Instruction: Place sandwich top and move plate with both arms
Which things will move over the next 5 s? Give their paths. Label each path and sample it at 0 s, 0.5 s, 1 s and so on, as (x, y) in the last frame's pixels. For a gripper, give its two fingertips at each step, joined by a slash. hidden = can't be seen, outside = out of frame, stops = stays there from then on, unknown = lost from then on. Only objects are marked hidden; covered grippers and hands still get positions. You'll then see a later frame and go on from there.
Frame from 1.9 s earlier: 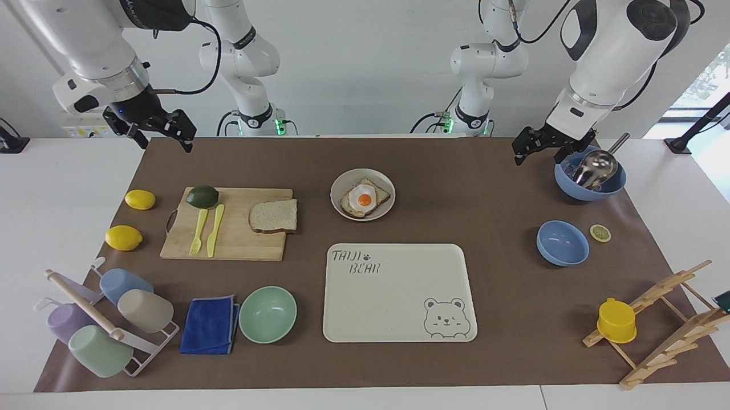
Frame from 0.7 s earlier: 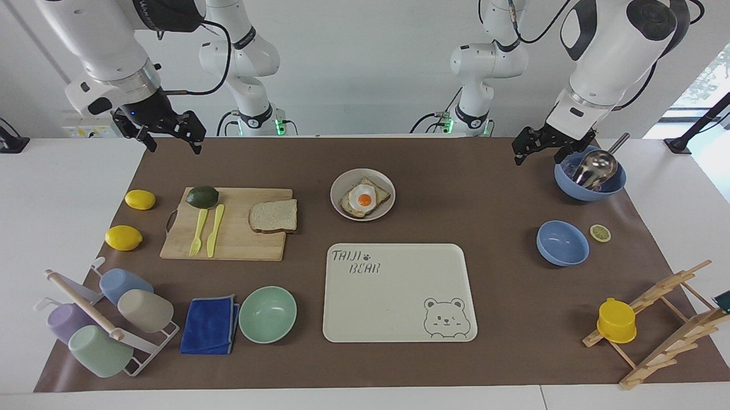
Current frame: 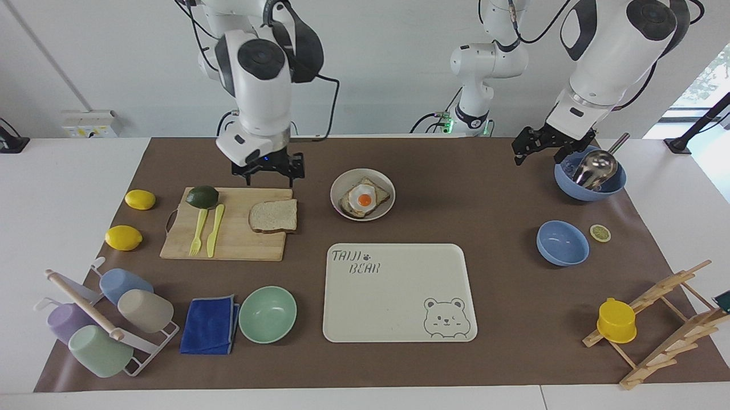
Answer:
plain bread slice: (274, 216) (274, 216) (274, 216) (274, 216) (274, 216) (274, 216) (274, 216) (289, 213) (335, 205) (355, 202) (360, 202)
robot's right gripper: (255, 185)/(293, 187) (295, 214)/(327, 221) (285, 215)/(314, 222) (283, 215)/(306, 221) (283, 212)/(305, 217) (281, 212)/(303, 217) (283, 212)/(293, 214) (302, 202)/(306, 202) (348, 185)/(350, 185) (367, 191)/(369, 191) (375, 192)/(378, 192)

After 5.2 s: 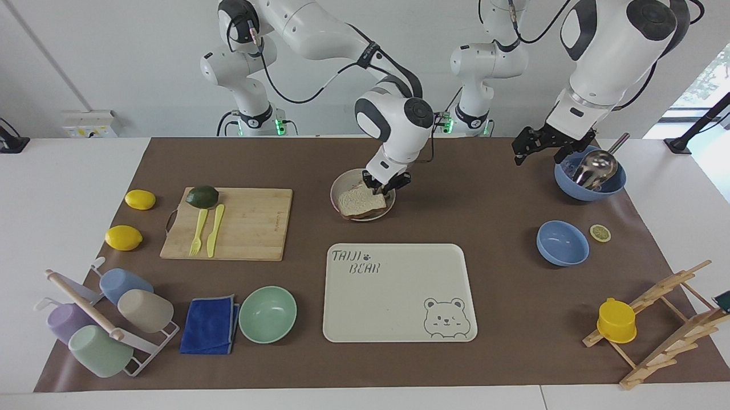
robot's left gripper: (520, 162)/(556, 160) (520, 162)/(556, 160) (520, 159)/(557, 157) (502, 158)/(539, 157) (433, 174)/(464, 173) (397, 196)/(422, 195) (387, 196)/(408, 195) (386, 197)/(401, 197) (388, 199)/(395, 199) (389, 199)/(391, 199) (399, 202)/(401, 202)
robot's right gripper: (374, 193)/(383, 193) (359, 187)/(390, 189) (257, 168)/(294, 176) (163, 149)/(204, 155) (152, 149)/(194, 151) (147, 154)/(189, 154) (150, 152)/(191, 152) (145, 151)/(186, 152) stops

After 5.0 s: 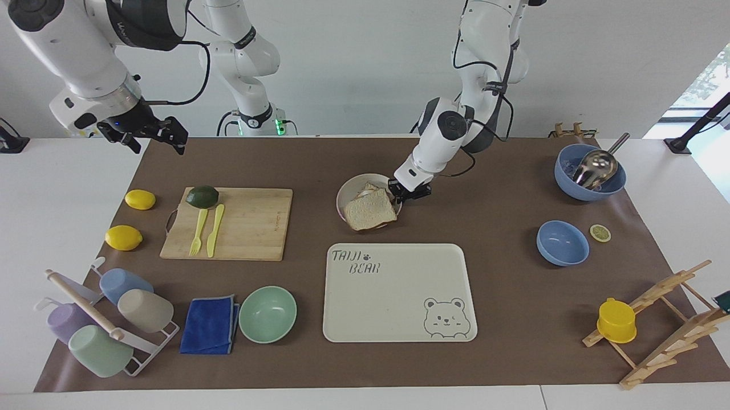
plain bread slice: (370, 211) (373, 211) (395, 233) (402, 269) (401, 290) (401, 294) (403, 300) stops
round white plate: (368, 200) (371, 200) (389, 219) (396, 253) (396, 273) (397, 277) (395, 283) stops
bread slice with fried egg: (371, 205) (373, 205) (392, 224) (398, 258) (399, 278) (399, 281) stops
robot's left gripper: (399, 202)/(401, 202) (401, 199)/(402, 200) (426, 212)/(427, 212) (434, 253)/(435, 253) (431, 275)/(433, 275) (433, 279)/(434, 280) (432, 282)/(435, 282) (444, 285)/(470, 288) (495, 242)/(530, 245) (535, 181)/(574, 182) (526, 146)/(564, 145)

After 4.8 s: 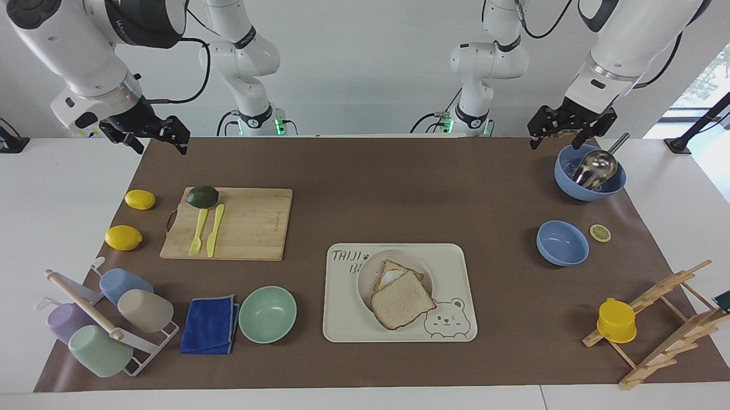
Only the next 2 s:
robot's left gripper: (537, 147)/(576, 147) (522, 150)/(560, 150) (514, 149)/(552, 149) stops

